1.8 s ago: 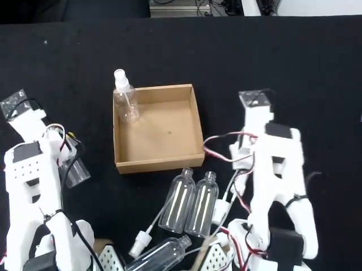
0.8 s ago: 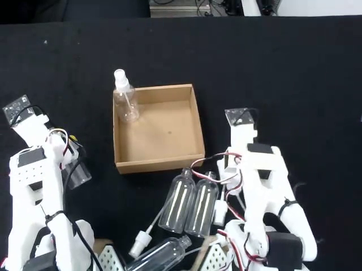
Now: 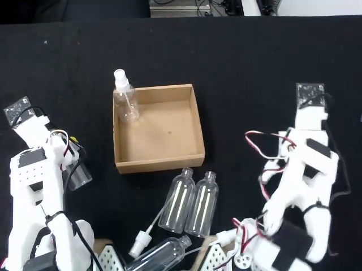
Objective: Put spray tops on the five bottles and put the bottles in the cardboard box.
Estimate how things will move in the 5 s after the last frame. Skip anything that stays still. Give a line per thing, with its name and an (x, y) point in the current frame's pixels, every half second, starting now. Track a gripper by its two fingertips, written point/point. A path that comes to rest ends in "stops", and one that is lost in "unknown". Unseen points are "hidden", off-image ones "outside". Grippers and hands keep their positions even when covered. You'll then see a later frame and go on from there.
clear plastic bottle: (68, 163) (68, 163) (68, 163) (68, 163) (67, 160) (69, 152) (89, 136) (109, 124) (129, 129) (140, 134) (140, 134)
white spray top with tube: hidden hidden hidden hidden (315, 178) hidden hidden (166, 42) (162, 42) (145, 46) (139, 38)
left gripper: (51, 156)/(73, 138) (51, 156)/(73, 138) (51, 156)/(73, 138) (51, 155)/(73, 138) (49, 152)/(71, 135) (51, 143)/(74, 130) (70, 127)/(98, 118) (91, 114)/(122, 109) (115, 114)/(146, 116) (131, 115)/(160, 127) (131, 115)/(161, 127)
right gripper: (280, 152)/(288, 156) (287, 151)/(300, 158) (287, 152)/(300, 160) (290, 154)/(305, 162) (300, 152)/(316, 154) (265, 108)/(287, 108) (200, 67)/(226, 63) (148, 34)/(176, 27) (145, 34)/(173, 27) (126, 40)/(155, 30) (122, 30)/(147, 22)

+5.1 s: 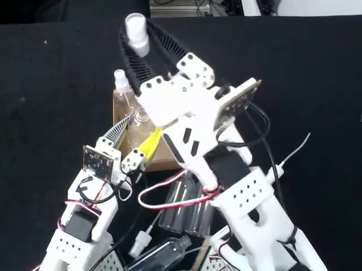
clear plastic bottle: (140, 134) (140, 134) (140, 134) (140, 134) (142, 135) (115, 127) (81, 117) (54, 110) hidden hidden hidden
white spray top with tube: (137, 36) (140, 38) (129, 42) (137, 71) (143, 106) (113, 106) (75, 98) (45, 92) hidden hidden hidden
left gripper: (131, 115)/(161, 128) (132, 115)/(161, 128) (134, 114)/(161, 128) (131, 115)/(160, 129) (128, 117)/(160, 125) (99, 112)/(133, 114) (64, 105)/(98, 101) (31, 104)/(62, 94) (9, 129)/(19, 113) (0, 148)/(1, 129) (0, 161)/(0, 141)
right gripper: (121, 28)/(146, 20) (124, 31)/(148, 24) (113, 35)/(137, 27) (122, 66)/(144, 58) (124, 105)/(148, 86) (151, 117)/(175, 100) (186, 121)/(209, 111) (214, 124)/(235, 120) stops

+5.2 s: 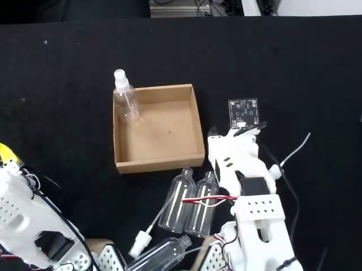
clear plastic bottle: hidden (1, 154) hidden hidden (3, 143) (41, 124) (98, 119) (115, 119) (122, 120) (128, 122) (129, 123)
white spray top with tube: hidden hidden hidden hidden hidden (32, 109) (91, 100) (109, 99) (116, 100) (123, 101) (125, 103)
left gripper: (0, 162)/(0, 142) (0, 158)/(2, 139) (0, 159)/(0, 138) (0, 159)/(0, 138) (0, 139)/(5, 123) (22, 109)/(52, 97) (81, 98)/(115, 97) (100, 98)/(133, 98) (108, 100)/(139, 100) (115, 102)/(145, 102) (117, 103)/(148, 104)

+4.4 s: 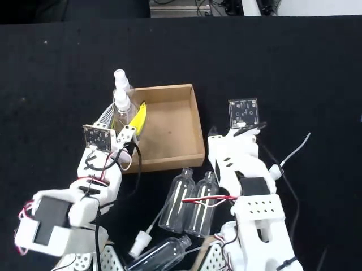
clear plastic bottle: (127, 121) (129, 123) (131, 124) (132, 126) (132, 127) stops
white spray top with tube: (122, 101) (124, 103) (127, 105) (128, 107) (129, 110) stops
left gripper: (114, 102)/(144, 102) (117, 103)/(147, 104) (119, 103)/(150, 105) (121, 104)/(152, 107) (118, 105)/(152, 110) (115, 105)/(153, 114) (111, 108)/(150, 116) (106, 122)/(144, 132) (87, 139)/(126, 143) (37, 155)/(59, 152) (34, 145)/(44, 141)
right gripper: (213, 126)/(235, 121) (213, 126)/(235, 121) (213, 126)/(235, 121) (213, 126)/(235, 121) (213, 126)/(235, 121) (213, 126)/(235, 121) (213, 126)/(235, 121) (213, 126)/(235, 121) (213, 126)/(235, 121) (192, 127)/(206, 124) (160, 135)/(167, 131)

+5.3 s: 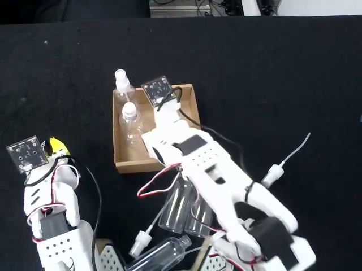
clear plastic bottle: (132, 129) (132, 129) (130, 126) (127, 124) (125, 122) (123, 121) (126, 123) (126, 123) (125, 123) (122, 123) (122, 123)
white spray top with tube: (130, 112) (130, 112) (126, 110) (124, 107) (123, 105) (120, 103) (122, 105) (122, 105) (121, 106) (118, 106) (118, 106)
left gripper: (44, 142)/(51, 138) (47, 144)/(53, 141) (47, 144)/(53, 141) (47, 144)/(53, 141) (47, 144)/(53, 141) (47, 144)/(53, 141) (47, 144)/(53, 141) (47, 144)/(53, 141) (47, 144)/(53, 141) (47, 144)/(53, 141) (44, 146)/(62, 145)
right gripper: (149, 137)/(156, 133) (147, 138)/(154, 134) (145, 137)/(152, 133) (142, 136)/(148, 132) (131, 137)/(138, 133) (136, 134)/(143, 131) (166, 130)/(173, 127) (182, 130)/(189, 127) (194, 130)/(201, 128) (194, 129)/(201, 126) (219, 126)/(228, 125)

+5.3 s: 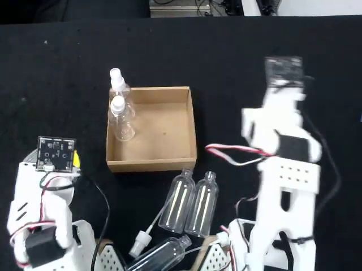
clear plastic bottle: (158, 257) (158, 257) (158, 257) (157, 257) (156, 257) (154, 256) (158, 231) (163, 205) (145, 171) (49, 120) (7, 148)
white spray top with tube: (149, 230) (149, 230) (149, 230) hidden hidden hidden hidden hidden (136, 216) stops
left gripper: (38, 149)/(75, 150) (96, 167)/(122, 184) (136, 188)/(156, 214) (148, 214)/(170, 239) (156, 231)/(177, 256) (156, 236)/(171, 260) (161, 213)/(178, 237) (166, 190)/(184, 214) (149, 155)/(171, 176) (52, 98)/(83, 105) (0, 141)/(20, 131)
right gripper: (255, 125)/(266, 125) (293, 135)/(306, 139) (316, 141)/(330, 148) outside outside outside outside outside outside (347, 145)/(355, 153) (311, 133)/(326, 139)

